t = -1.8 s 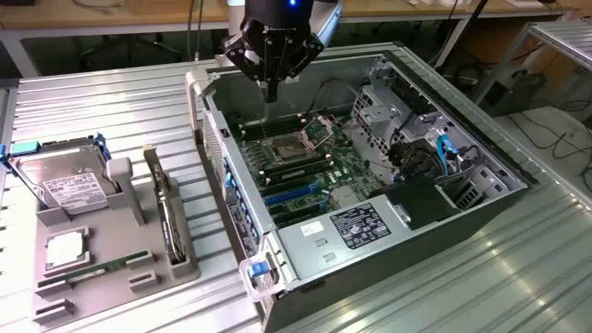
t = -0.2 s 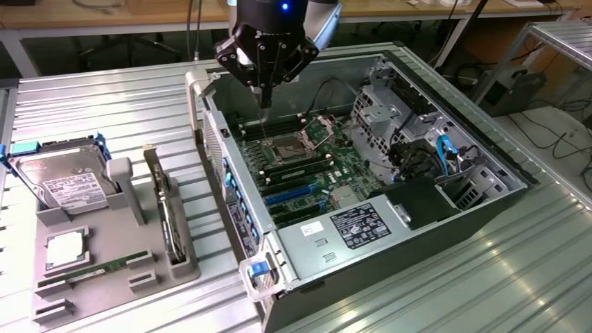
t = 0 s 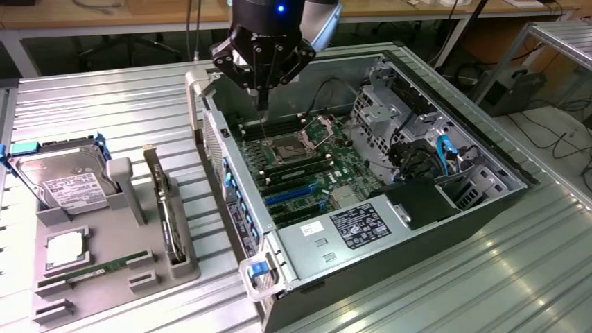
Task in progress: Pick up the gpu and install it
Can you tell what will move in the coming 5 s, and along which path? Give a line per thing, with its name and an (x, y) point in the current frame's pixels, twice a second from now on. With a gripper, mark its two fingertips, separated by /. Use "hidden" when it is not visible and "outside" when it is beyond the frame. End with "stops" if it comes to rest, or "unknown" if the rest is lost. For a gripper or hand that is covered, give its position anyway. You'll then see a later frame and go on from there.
gripper: (314, 103)/(314, 103) (304, 107)/(304, 107) (288, 112)/(287, 112) (271, 118)/(271, 118) (256, 124)/(255, 124) (240, 130)/(239, 130) (228, 138)/(227, 138) (216, 146)/(215, 146) stops

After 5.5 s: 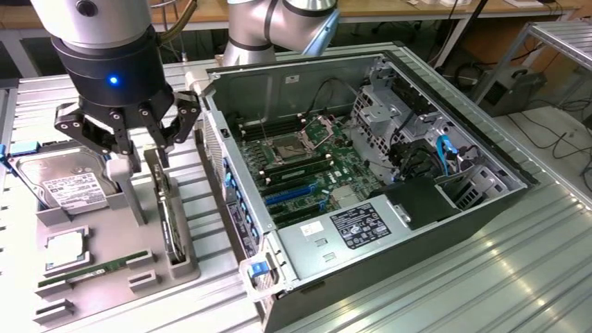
gripper: (221, 148)/(205, 150) (225, 149)/(201, 151) (226, 156)/(202, 158) (226, 162)/(203, 164) (225, 166)/(202, 169) (225, 172)/(202, 174) (223, 177)/(201, 179) (224, 181)/(202, 184) (224, 187)/(203, 189) (225, 193)/(204, 195) (226, 196)/(205, 199)

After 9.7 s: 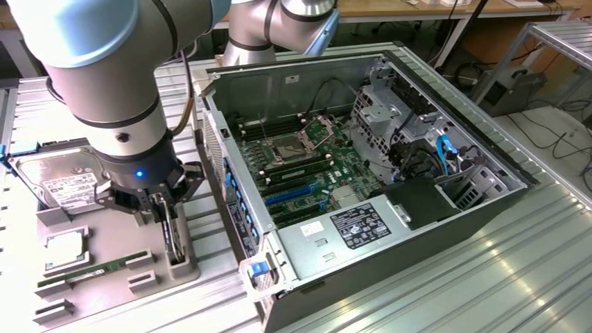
graphics card with fan: (166, 210) (166, 210) (166, 208) (166, 205) (166, 200) (166, 196) (166, 191) (165, 184) (164, 175) (164, 161) (170, 142)
gripper: (223, 201)/(212, 202) (223, 200)/(212, 202) (223, 200)/(213, 202) (225, 196)/(214, 198) (225, 192)/(214, 194) (225, 186)/(215, 188) (226, 179)/(215, 181) (227, 168)/(216, 170) (228, 158)/(216, 160) (229, 147)/(216, 149) (236, 128)/(222, 130)

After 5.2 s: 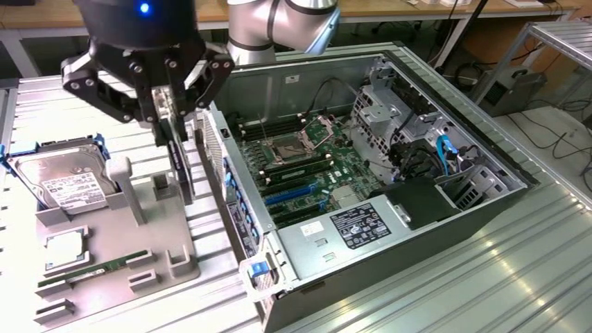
graphics card with fan: (172, 134) (188, 119) (207, 109) (228, 107) (250, 105) (268, 105) (284, 105) (300, 106) (315, 106) (327, 107) (336, 107)
gripper: (240, 122)/(226, 124) (254, 106)/(240, 108) (270, 97)/(257, 98) (287, 94)/(274, 95) (309, 91)/(296, 92) (329, 90)/(316, 91) (346, 93)/(335, 93) (360, 97)/(349, 98) (373, 100)/(362, 101) (385, 103)/(375, 103) (396, 107)/(386, 108)

